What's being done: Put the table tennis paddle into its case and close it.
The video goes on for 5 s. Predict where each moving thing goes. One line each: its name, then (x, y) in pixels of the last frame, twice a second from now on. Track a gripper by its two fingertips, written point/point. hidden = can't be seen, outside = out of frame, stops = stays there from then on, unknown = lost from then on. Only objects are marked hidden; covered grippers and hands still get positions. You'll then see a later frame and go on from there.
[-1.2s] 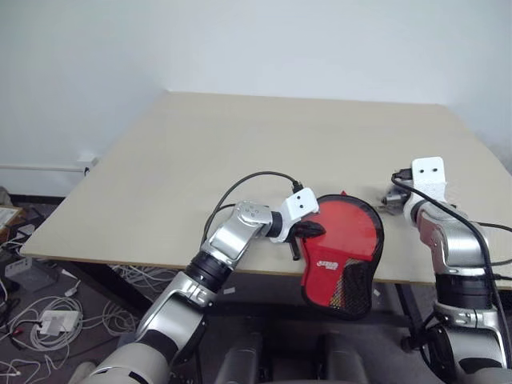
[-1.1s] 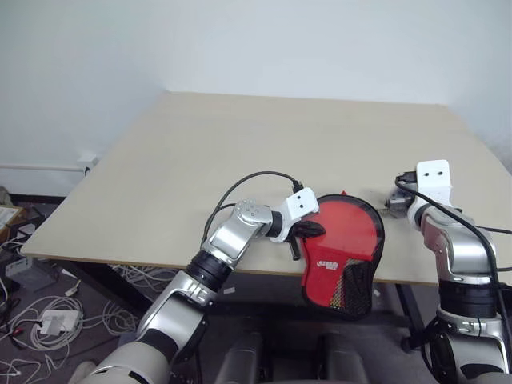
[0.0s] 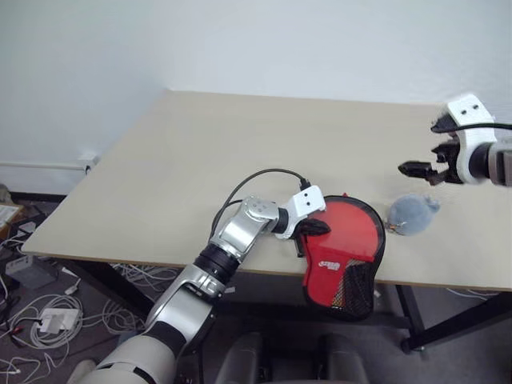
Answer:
red and black paddle case: (344, 256) (344, 256) (344, 256) (345, 257) (347, 257) (349, 258) (351, 258) (352, 258) stops
blue-grey plush keychain: (411, 215) (412, 216) (418, 229) (419, 246) (418, 246) (418, 243) (420, 239) (418, 237) (418, 247) (427, 276) (435, 309)
left gripper: (330, 230)/(326, 226) (334, 228)/(329, 224) (334, 228)/(330, 224) (336, 229)/(332, 225) (337, 229)/(333, 225) (336, 229)/(332, 224) (337, 224)/(333, 219) (360, 224)/(355, 218) (363, 233)/(358, 228) (360, 234)/(356, 229) (356, 233)/(352, 228)
right gripper: (398, 168)/(431, 150) (387, 186)/(412, 169) (403, 207)/(424, 189) (408, 228)/(427, 209) (403, 240)/(424, 218) (400, 246)/(422, 223) (411, 237)/(427, 225) (408, 235)/(423, 225) (408, 247)/(424, 233) (418, 278)/(432, 257) (430, 316)/(433, 287)

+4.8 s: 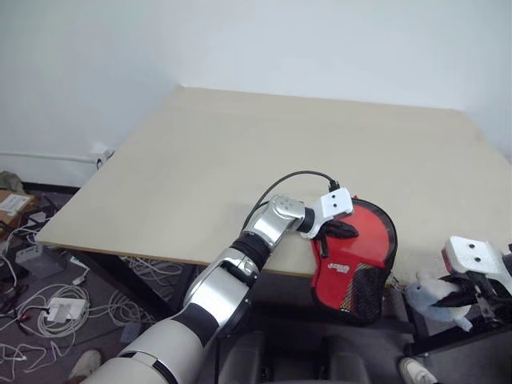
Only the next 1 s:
blue-grey plush keychain: (437, 301) (431, 321) (426, 341)
left gripper: (358, 234)/(354, 229) (354, 232)/(349, 226) (349, 230)/(345, 224)
right gripper: (430, 306)/(437, 280) (429, 333)/(427, 296) (427, 360)/(418, 313)

